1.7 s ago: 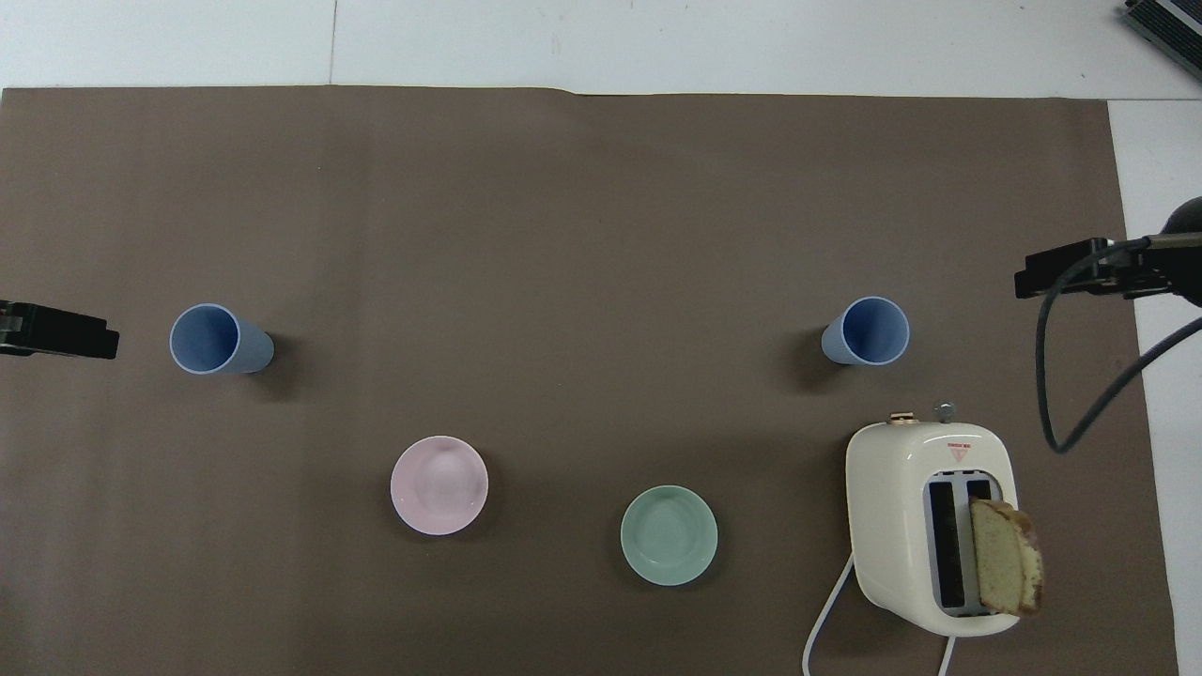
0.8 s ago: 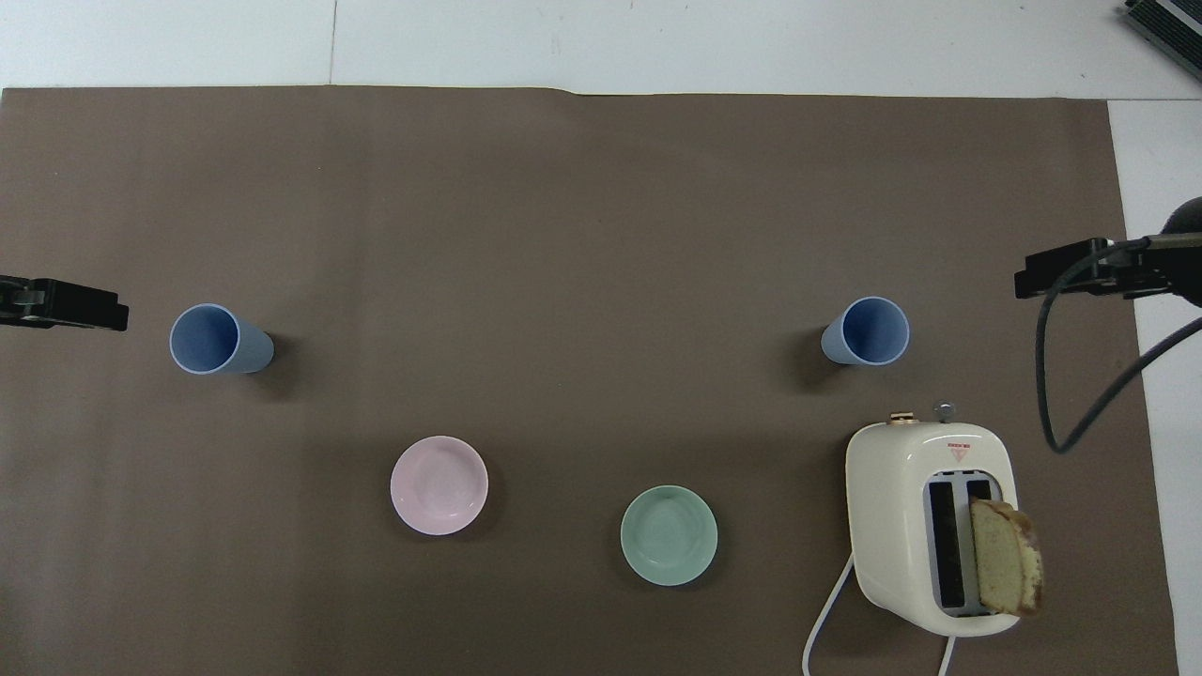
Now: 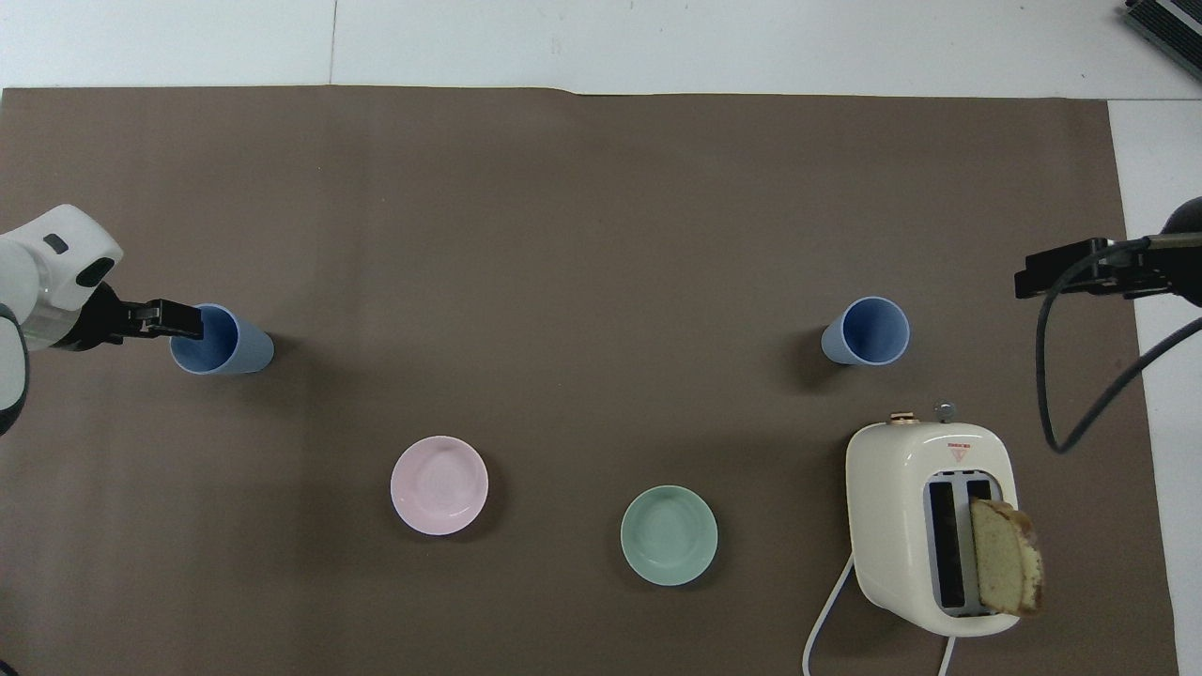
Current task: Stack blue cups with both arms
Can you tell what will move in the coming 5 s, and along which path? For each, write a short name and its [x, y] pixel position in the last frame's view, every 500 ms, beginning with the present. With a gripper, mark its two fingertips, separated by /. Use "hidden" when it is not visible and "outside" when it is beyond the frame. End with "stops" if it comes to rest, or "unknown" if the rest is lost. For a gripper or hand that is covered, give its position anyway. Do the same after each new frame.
blue cup: [220, 340] [221, 340] [218, 333] [337, 314] [469, 312] [544, 333] [554, 339] stops
robot's left gripper: [192, 329]/[115, 334] [215, 347]/[149, 351] [189, 340]/[185, 341] [227, 291]/[224, 292] [476, 329]/[472, 330] [513, 337]/[509, 337] [527, 346]/[524, 347] [535, 333]/[499, 341] [427, 295]/[351, 309] [279, 308]/[195, 308] [211, 323]/[111, 316]
robot's right gripper: [1121, 286]/[1021, 286] [1121, 286]/[1021, 286] [1121, 286]/[1021, 286] [1121, 286]/[1021, 286] [1121, 286]/[1021, 286] [1121, 286]/[1021, 286] [1121, 286]/[1021, 286] [1121, 286]/[1021, 286] [1124, 286]/[1024, 286] [1119, 285]/[1020, 284] [1031, 284]/[947, 283]

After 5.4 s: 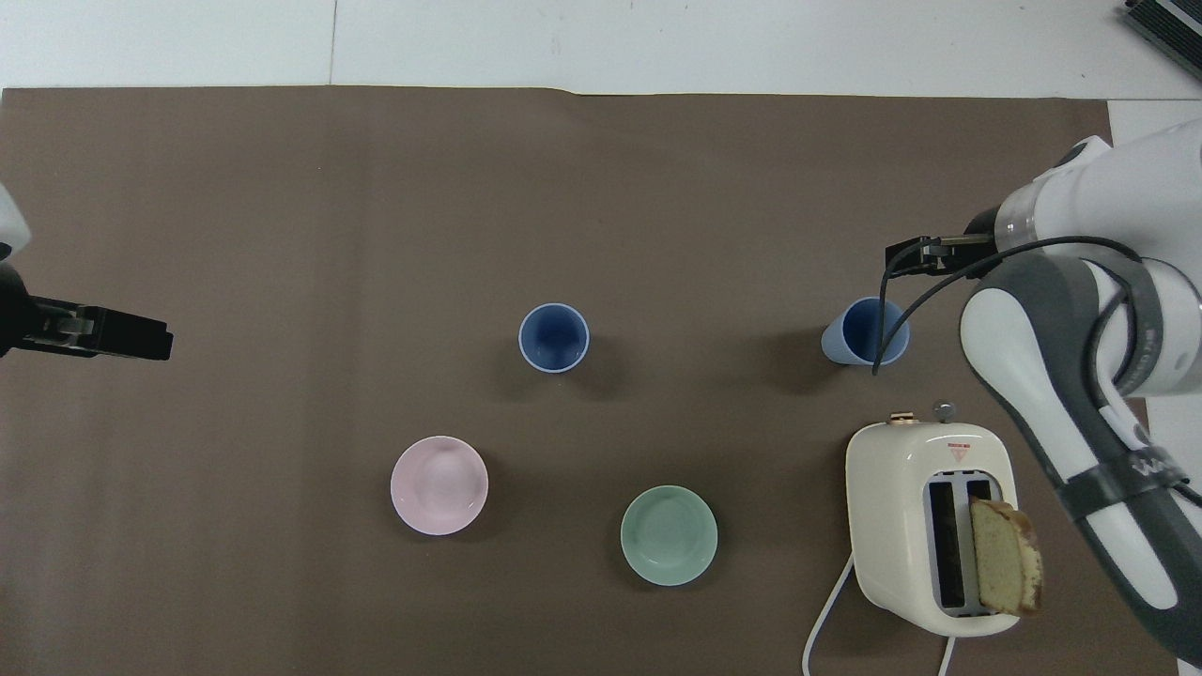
blue cup: [866, 332] [866, 332] [866, 332] [866, 332] [866, 332] [866, 332] [864, 334] [837, 322] [774, 281] [691, 283] [589, 308]
robot's left gripper: [160, 344]/[49, 334] [130, 344]/[18, 337] [123, 343]/[11, 337] [126, 343]/[13, 337] [132, 344]/[19, 337] [119, 343]/[7, 338] stops
robot's right gripper: [963, 270]/[890, 269] [918, 298]/[850, 300] [916, 307]/[849, 309] [921, 308]/[854, 310] [924, 325]/[856, 327] [908, 340]/[862, 342] [886, 338]/[883, 338] [870, 298]/[867, 298] [782, 274]/[778, 273] [661, 302]/[657, 302] [624, 303]/[620, 303]

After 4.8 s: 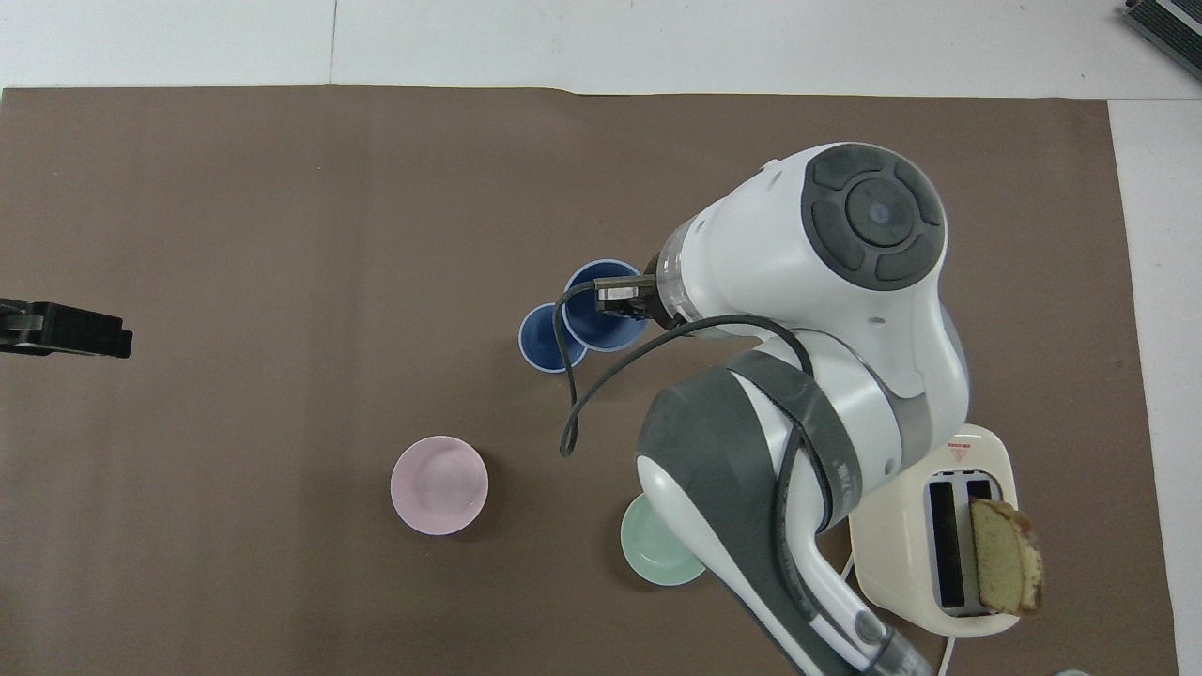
blue cup: [603, 306] [571, 310] [563, 319] [558, 329] stops
robot's right gripper: [632, 303]/[628, 303] [607, 310]/[603, 310] [597, 328]/[593, 328] [596, 339]/[592, 339] [595, 339]/[591, 339] [596, 338]/[580, 338] [620, 334]/[566, 335] [701, 290]/[626, 284] [804, 256]/[723, 249] [949, 247]/[859, 242] [1089, 259]/[986, 256]

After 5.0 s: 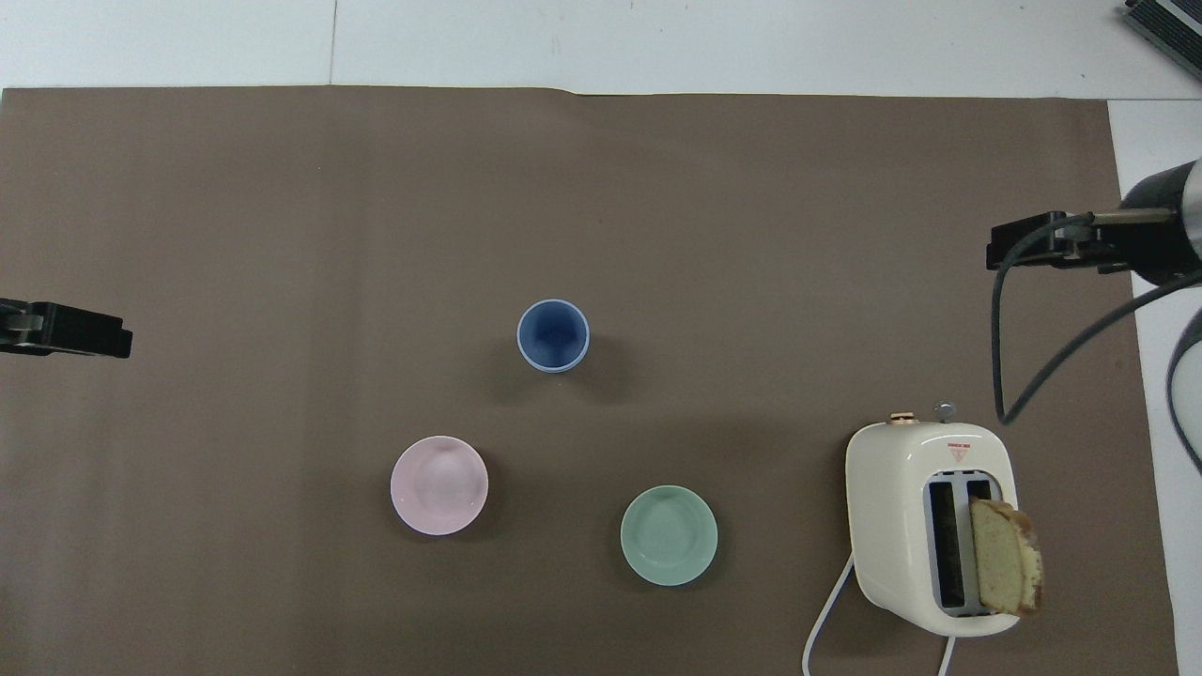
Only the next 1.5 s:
robot's right gripper: [1090, 260]/[988, 256] [1126, 289]/[1017, 287] [1142, 299]/[1032, 295] [1161, 302]/[1051, 297]

